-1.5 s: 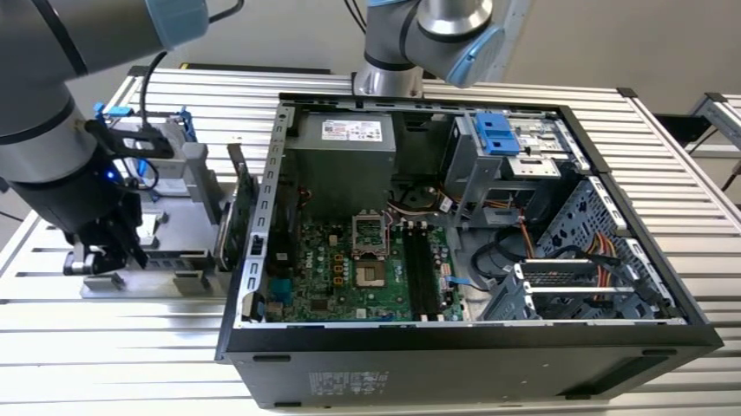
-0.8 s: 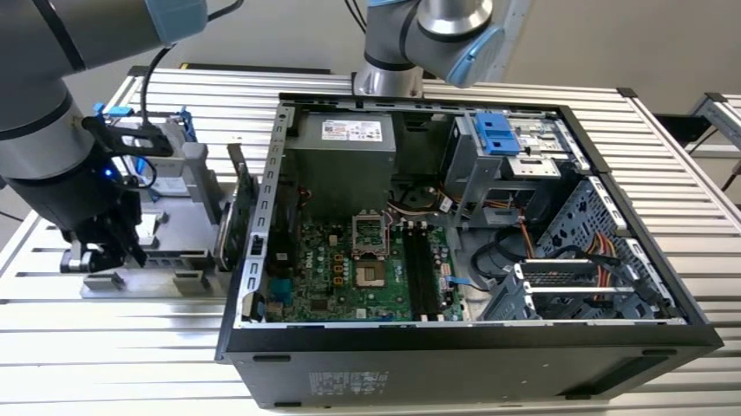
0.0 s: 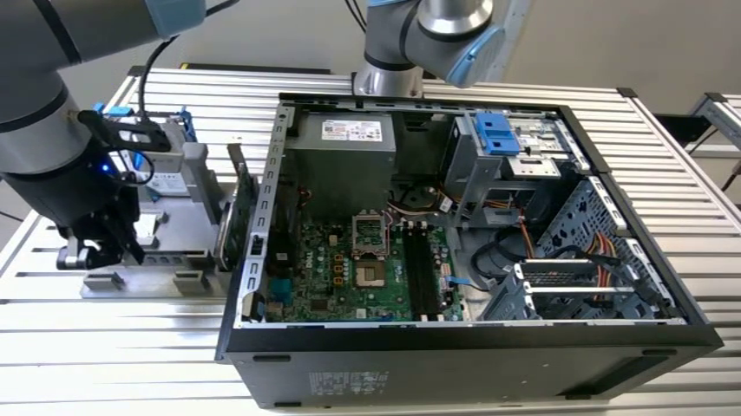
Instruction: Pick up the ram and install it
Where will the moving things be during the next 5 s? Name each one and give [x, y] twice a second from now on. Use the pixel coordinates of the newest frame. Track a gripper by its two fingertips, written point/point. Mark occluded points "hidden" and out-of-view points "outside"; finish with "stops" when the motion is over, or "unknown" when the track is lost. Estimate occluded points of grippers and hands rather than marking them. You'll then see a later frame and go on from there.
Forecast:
RAM stick: [133, 261] [132, 260] [131, 258] [130, 257] [129, 255] [127, 253] [126, 251] [125, 250] stops
gripper: [134, 260]/[134, 260] [132, 258]/[132, 258] [131, 256]/[131, 256] [130, 254]/[130, 254] [129, 253]/[129, 253] [128, 252]/[128, 252] [127, 250]/[127, 250] [126, 248]/[126, 248] stops

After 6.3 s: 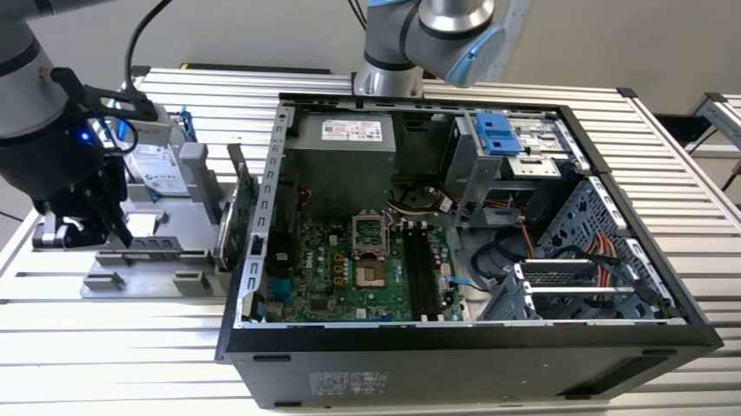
RAM stick: [119, 244] [118, 243] [118, 242] [117, 240] [115, 239] [113, 237] [112, 235] [111, 233] stops
gripper: [121, 242]/[121, 242] [120, 241]/[120, 241] [120, 240]/[120, 240] [119, 239]/[119, 239] [118, 238]/[118, 238] [116, 236]/[116, 236] [115, 234]/[115, 234] [113, 232]/[113, 232] [112, 230]/[112, 230] stops

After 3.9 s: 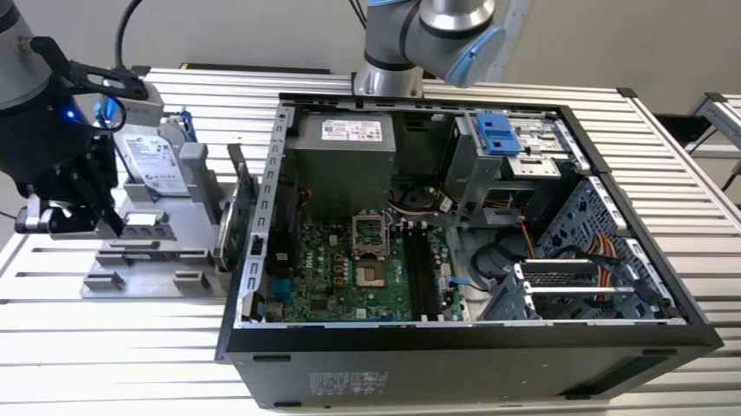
RAM stick: [110, 232] [109, 231] [108, 229] [107, 227] [105, 225] [104, 224] [102, 222] [101, 221] [100, 220] stops
gripper: [112, 231]/[112, 231] [111, 229]/[111, 229] [110, 227]/[110, 227] [108, 226]/[108, 226] [107, 224]/[107, 224] [105, 222]/[105, 222] [104, 221]/[104, 221] [103, 219]/[103, 219] stops

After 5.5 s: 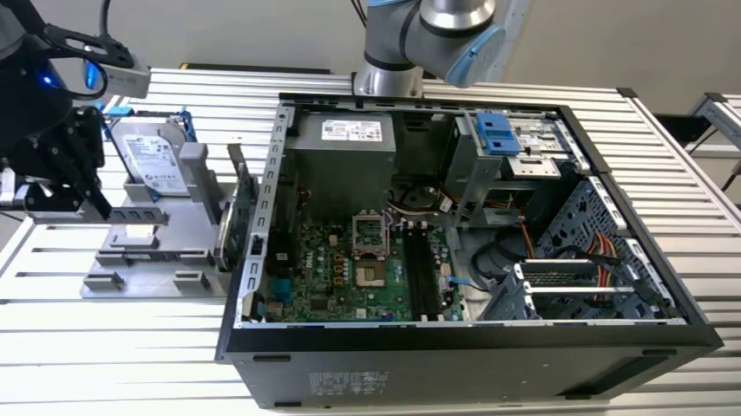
RAM stick: [96, 215] [94, 214] [92, 211] [90, 209] [87, 206] [85, 203] [84, 201] [82, 198] [80, 196] [78, 193] [76, 189]
gripper: [99, 214]/[99, 214] [98, 213]/[98, 213] [96, 211]/[96, 211] [94, 208]/[94, 208] [91, 204]/[91, 204] [89, 201]/[89, 201] [88, 199]/[88, 199] [86, 197]/[86, 197] [84, 194]/[84, 194] [82, 191]/[82, 191] [80, 187]/[80, 187]

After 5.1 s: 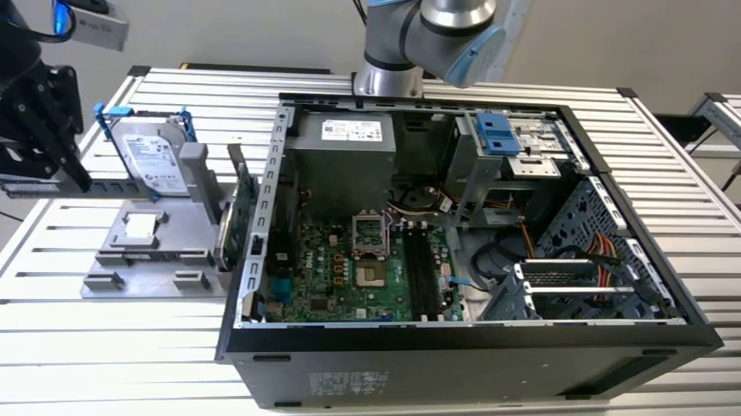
RAM stick: [75, 188] [71, 182] [67, 176] [64, 171] [65, 169] [66, 169] [72, 169] [78, 169] [84, 169] [90, 169] [96, 169]
gripper: [79, 186]/[79, 186] [77, 180]/[77, 180] [74, 173]/[74, 173] [71, 169]/[71, 169] [70, 166]/[70, 166] [70, 166]/[70, 166] [74, 166]/[74, 166] [81, 166]/[81, 166] [89, 166]/[89, 166] [97, 166]/[97, 166] [106, 167]/[106, 167]

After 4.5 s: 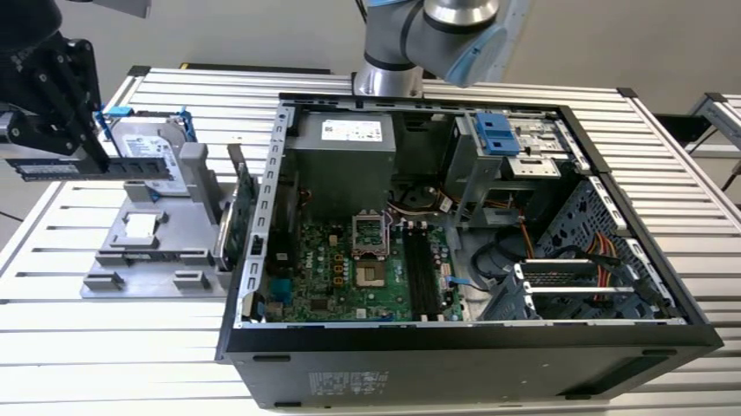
RAM stick: [90, 169] [96, 169] [102, 169] [104, 169] [111, 169] [120, 169] [129, 170] [137, 170] [144, 170] [151, 170] [159, 170]
gripper: [97, 166]/[97, 166] [106, 167]/[106, 167] [107, 167]/[107, 167] [109, 167]/[109, 167] [117, 167]/[117, 167] [126, 167]/[126, 167] [135, 167]/[135, 167] [145, 167]/[145, 167] [153, 168]/[153, 168] [159, 168]/[159, 168] [166, 168]/[166, 168]

